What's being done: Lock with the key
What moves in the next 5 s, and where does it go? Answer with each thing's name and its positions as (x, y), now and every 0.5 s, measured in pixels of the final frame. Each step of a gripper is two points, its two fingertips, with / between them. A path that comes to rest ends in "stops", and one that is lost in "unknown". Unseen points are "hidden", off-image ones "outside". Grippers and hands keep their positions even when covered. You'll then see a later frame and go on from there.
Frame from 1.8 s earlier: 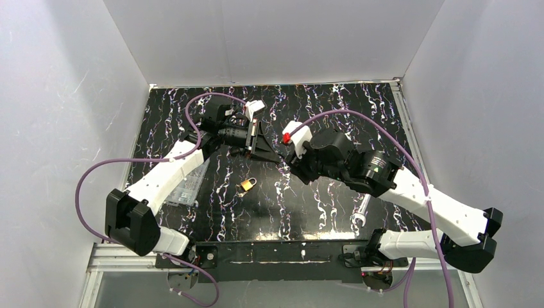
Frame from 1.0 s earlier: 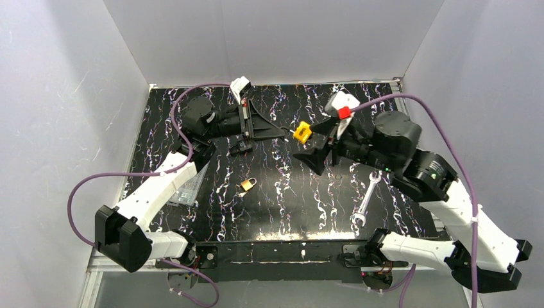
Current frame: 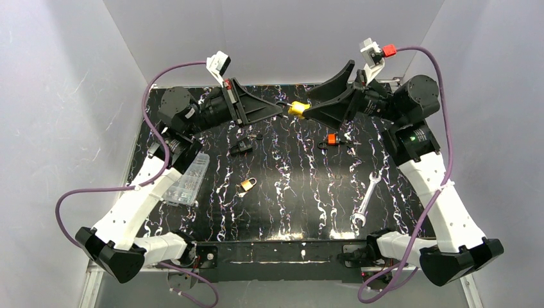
yellow padlock: (296, 108) (300, 108) (301, 110) (297, 119) (297, 117) (297, 115) (297, 113) (294, 120) (289, 133) (293, 143) (292, 144)
left gripper: (282, 108)/(282, 111) (288, 107)/(288, 111) (289, 109)/(289, 112) (286, 112)/(286, 116) (286, 111)/(286, 115) (286, 110)/(286, 113) (285, 108)/(285, 112) (277, 116)/(277, 120) (265, 130)/(265, 133) (276, 140)/(275, 144) (274, 140)/(274, 144)
right gripper: (307, 94)/(303, 114) (302, 99)/(294, 122) (303, 104)/(292, 123) (304, 110)/(295, 124) (304, 110)/(293, 127) (305, 109)/(294, 125) (307, 109)/(295, 123) (304, 116)/(294, 129) (300, 127)/(292, 139) (303, 136)/(296, 149) (304, 136)/(296, 150)

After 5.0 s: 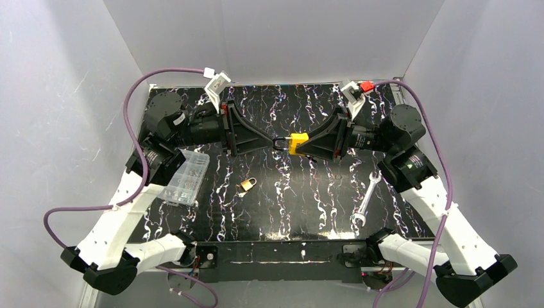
yellow padlock: (292, 144) (293, 143) (293, 143) (292, 142) (291, 142) (293, 146) (294, 146) (294, 148) (294, 151) (288, 150) (287, 156)
left gripper: (274, 140)/(274, 144) (275, 141)/(275, 144) (276, 141)/(276, 145) (276, 141)/(276, 145) (275, 142)/(275, 146) (278, 146)/(278, 150) (280, 146)/(280, 150) (280, 148)/(280, 152) (280, 152)/(280, 156) (275, 151)/(275, 155) (276, 157)/(276, 162)
right gripper: (304, 136)/(296, 150) (304, 136)/(295, 149) (303, 136)/(295, 149) (301, 135)/(293, 148) (300, 135)/(292, 148) (302, 138)/(294, 152) (302, 139)/(294, 153) (302, 140)/(294, 154) (301, 141)/(294, 156) (296, 142)/(287, 156) (295, 147)/(287, 162)

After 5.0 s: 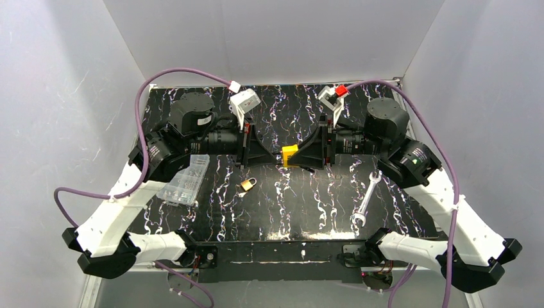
yellow padlock: (287, 156) (291, 160) (290, 157) (294, 147) (294, 140) (294, 141) (293, 142) (290, 142) (287, 141) (285, 143) (286, 146)
left gripper: (276, 157)/(276, 162) (284, 165)/(284, 168) (285, 162)/(285, 165) (289, 150)/(289, 154) (288, 142)/(288, 145) (287, 142)/(287, 146) (286, 144)/(286, 148) (284, 143)/(284, 147) stops
right gripper: (295, 147)/(287, 162) (298, 151)/(290, 166) (298, 149)/(290, 164) (302, 139)/(294, 153) (310, 134)/(306, 147) (310, 134)/(308, 143) (310, 134)/(309, 139) (313, 131)/(313, 135) (317, 128)/(317, 131) (315, 129)/(315, 132) (308, 135)/(307, 139)

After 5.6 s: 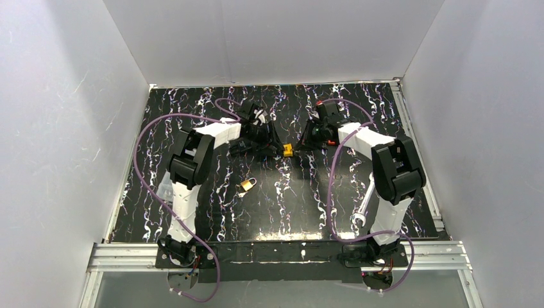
orange padlock: (331, 140) (331, 140) (331, 140) (331, 140) (331, 140) (331, 140) (328, 145) (322, 148) (314, 147) (308, 144) (307, 141)
left gripper: (282, 148)/(280, 152) (283, 143)/(267, 147) (279, 141)/(264, 142) (278, 150)/(262, 150) (277, 155)/(261, 154) (277, 156)/(261, 155) (281, 157)/(265, 156) (292, 159)/(277, 158) (301, 158)/(285, 158) (301, 153)/(288, 154) (300, 147)/(291, 150)
right gripper: (298, 144)/(298, 148) (298, 144)/(298, 149) (300, 142)/(309, 147) (322, 133)/(335, 136) (323, 136)/(336, 139) (324, 138)/(337, 142) (324, 143)/(333, 149) (320, 144)/(327, 152) (314, 142)/(320, 152) (308, 139)/(314, 148) (307, 136)/(312, 145)

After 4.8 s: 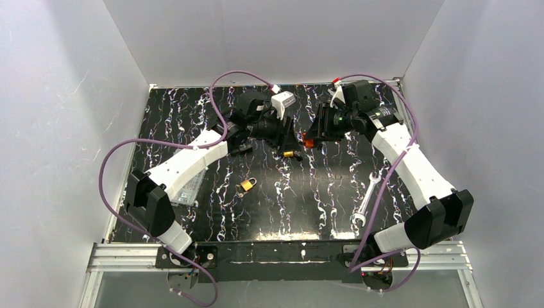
left gripper: (300, 147)/(291, 151) (299, 147)/(292, 150) (298, 146)/(292, 150) (298, 147)/(293, 151) (297, 147)/(293, 151) (296, 146)/(294, 149) (294, 142)/(293, 145) (296, 141)/(295, 144) (295, 143)/(294, 146) (298, 140)/(298, 143) (296, 130)/(296, 134)
right gripper: (307, 136)/(312, 145) (306, 136)/(312, 145) (306, 136)/(312, 145) (305, 136)/(311, 145) (305, 136)/(311, 145) (307, 133)/(315, 143) (310, 127)/(323, 137) (315, 132)/(330, 146) (323, 136)/(322, 151) (322, 134)/(314, 147) (318, 131)/(309, 143)

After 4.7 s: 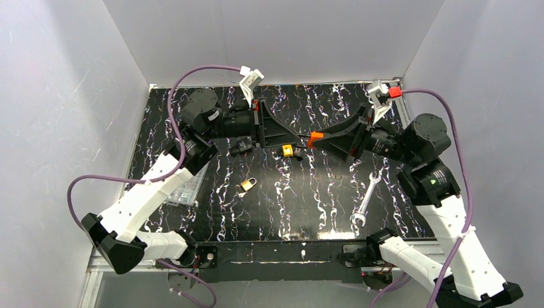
orange padlock: (313, 139) (303, 132) (303, 128) (301, 129) stops
left gripper: (301, 138)/(300, 141) (294, 126)/(293, 129) (293, 122)/(292, 126) (290, 124)/(289, 127) (285, 130)/(285, 134) (285, 131)/(285, 134) (284, 131)/(284, 134) (285, 131)/(285, 134) (286, 132)/(286, 135) stops
right gripper: (320, 133)/(312, 144) (316, 129)/(308, 143) (314, 125)/(304, 136) (311, 123)/(302, 133) (309, 126)/(302, 136) (309, 126)/(302, 136) (309, 125)/(302, 136) (309, 124)/(301, 134) stops

